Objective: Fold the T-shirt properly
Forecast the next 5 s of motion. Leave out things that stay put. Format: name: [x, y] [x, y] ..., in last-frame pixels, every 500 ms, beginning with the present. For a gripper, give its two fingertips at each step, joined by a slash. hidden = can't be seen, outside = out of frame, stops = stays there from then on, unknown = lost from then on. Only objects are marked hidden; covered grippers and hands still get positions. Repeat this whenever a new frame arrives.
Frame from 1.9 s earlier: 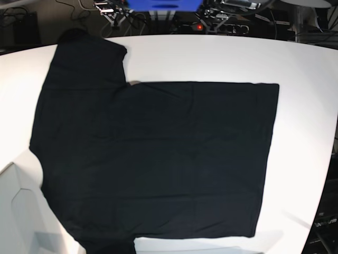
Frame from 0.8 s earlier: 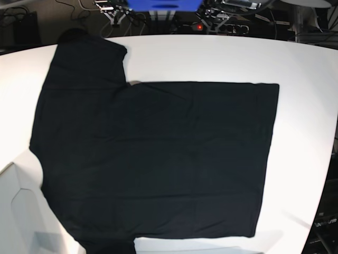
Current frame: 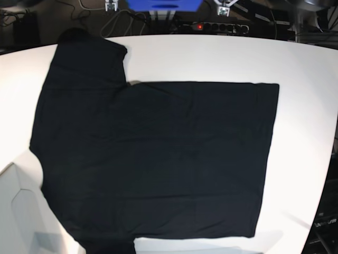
robot's left gripper: [220, 2]/[220, 2] [237, 22]/[237, 22] [280, 69]/[265, 69] [293, 80]/[277, 86] [283, 87]/[267, 92] [275, 89]/[274, 89] [274, 88]/[273, 88] [274, 87]/[273, 87] [273, 86]/[273, 86] [281, 86]/[281, 86] [289, 87]/[289, 88]
robot's right gripper: outside [102, 7]/[101, 7] [102, 39]/[87, 40] [80, 62]/[65, 62] [78, 64]/[62, 63] [68, 66]/[49, 66] [58, 72]/[39, 71] [63, 70]/[45, 69] [67, 71]/[63, 71] [56, 70]/[55, 70] [51, 84]/[50, 85]

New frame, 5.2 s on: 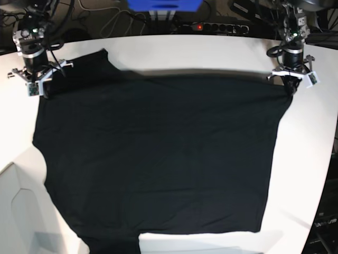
black T-shirt: [152, 150] [153, 173] [153, 179] [153, 182] [154, 183] [154, 183] [154, 183] [154, 183] [154, 183] [153, 182] [150, 176]
robot's left gripper: [291, 92]/[291, 93] [291, 129]/[290, 129] [291, 154]/[290, 155] [285, 158]/[285, 159] [286, 163]/[286, 163] [288, 166]/[284, 169] [289, 152]/[280, 159] [281, 135]/[271, 142] [278, 134]/[276, 135] [273, 134]/[273, 135] [276, 131]/[275, 132]
robot's right gripper: [49, 96]/[48, 96] [42, 138]/[41, 138] [50, 167]/[49, 168] [56, 180]/[55, 180] [62, 186]/[61, 186] [64, 186]/[60, 186] [66, 183]/[52, 184] [69, 170]/[55, 172] [46, 148]/[34, 148] [47, 135]/[36, 135] [35, 131]/[33, 131]

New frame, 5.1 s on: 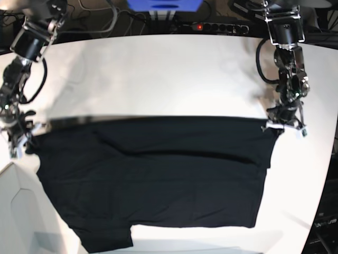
black T-shirt: [150, 175] [147, 185] [148, 180] [150, 170] [150, 147] [150, 126] [151, 112] stops
robot's left gripper: [278, 135]/[277, 136] [285, 170]/[284, 170] [284, 140]/[284, 140] [288, 131]/[287, 131] [281, 100]/[280, 101] [288, 69]/[287, 70] [292, 66]/[291, 67] [314, 68]/[300, 79] [321, 126]/[306, 140] [291, 164]/[273, 173] [278, 166]/[259, 173]
robot's right gripper: [32, 144]/[30, 144] [22, 174]/[20, 175] [28, 155]/[26, 155] [27, 145]/[25, 145] [24, 110]/[22, 111] [24, 79]/[22, 79] [30, 64]/[28, 64] [25, 72]/[7, 74] [46, 155]/[28, 156] [64, 178]/[50, 175] [72, 174]/[58, 172]

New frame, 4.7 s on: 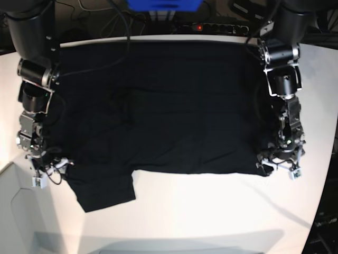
black T-shirt: [151, 112] [151, 112] [151, 113] [152, 113] [155, 110] [154, 99] [153, 88] stops
robot's left gripper: [287, 165]/[269, 174] [275, 168]/[257, 175] [265, 168]/[262, 169] [263, 166]/[262, 167] [280, 166]/[279, 166] [286, 133]/[285, 133] [286, 116]/[285, 116] [282, 109]/[281, 110] [278, 106]/[277, 107] stops
robot's right gripper: [68, 177]/[53, 175] [72, 173]/[58, 171] [66, 170]/[65, 170] [69, 171]/[67, 171] [56, 172]/[54, 172] [53, 152]/[51, 152] [50, 133]/[48, 133] [55, 119]/[54, 119] [37, 129]/[23, 130] [72, 128]/[59, 131] [76, 138]/[61, 141]

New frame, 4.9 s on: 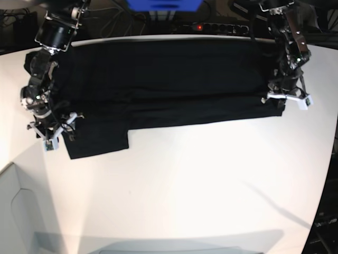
black T-shirt: [153, 86] [153, 86] [154, 85] [156, 83] [157, 82] stops
robot's left gripper: [279, 107]/[279, 107] [279, 106]/[278, 107] [279, 106]/[278, 107] [284, 115]/[284, 115] [281, 102]/[281, 102] [278, 90]/[278, 90] [278, 89]/[278, 90] [287, 87]/[277, 92] [292, 88]/[282, 94] [291, 86]/[282, 92] [292, 89]/[282, 95]
robot's right gripper: [75, 139]/[60, 141] [74, 137]/[66, 138] [64, 143]/[63, 144] [57, 114]/[56, 114] [56, 106]/[55, 106] [56, 102]/[55, 102] [56, 96]/[54, 97] [45, 97]/[31, 100] [81, 111]/[67, 116] [100, 119]/[86, 125] [94, 120]/[93, 121]

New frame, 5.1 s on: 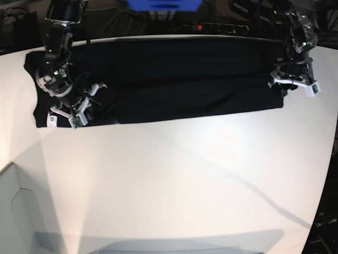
black T-shirt: [156, 80] [156, 80] [156, 80] [156, 80] [156, 80] [156, 80] [156, 82] [155, 87] [154, 92] [143, 95] [129, 97]
robot's left gripper: [292, 90]/[282, 96] [292, 89]/[282, 95] [303, 90]/[294, 97] [302, 89]/[293, 95] [303, 80]/[294, 86] [301, 77]/[284, 88] [289, 72]/[273, 82] [279, 81]/[279, 82] [279, 102]/[279, 102] [254, 119]/[253, 119] [168, 118]/[167, 117]
robot's right gripper: [94, 118]/[93, 118] [89, 99]/[87, 99] [92, 66]/[91, 67] [84, 76]/[83, 77] [65, 84]/[50, 89] [71, 90]/[57, 93] [71, 92]/[57, 95] [71, 92]/[58, 95] [73, 101]/[60, 103] stops

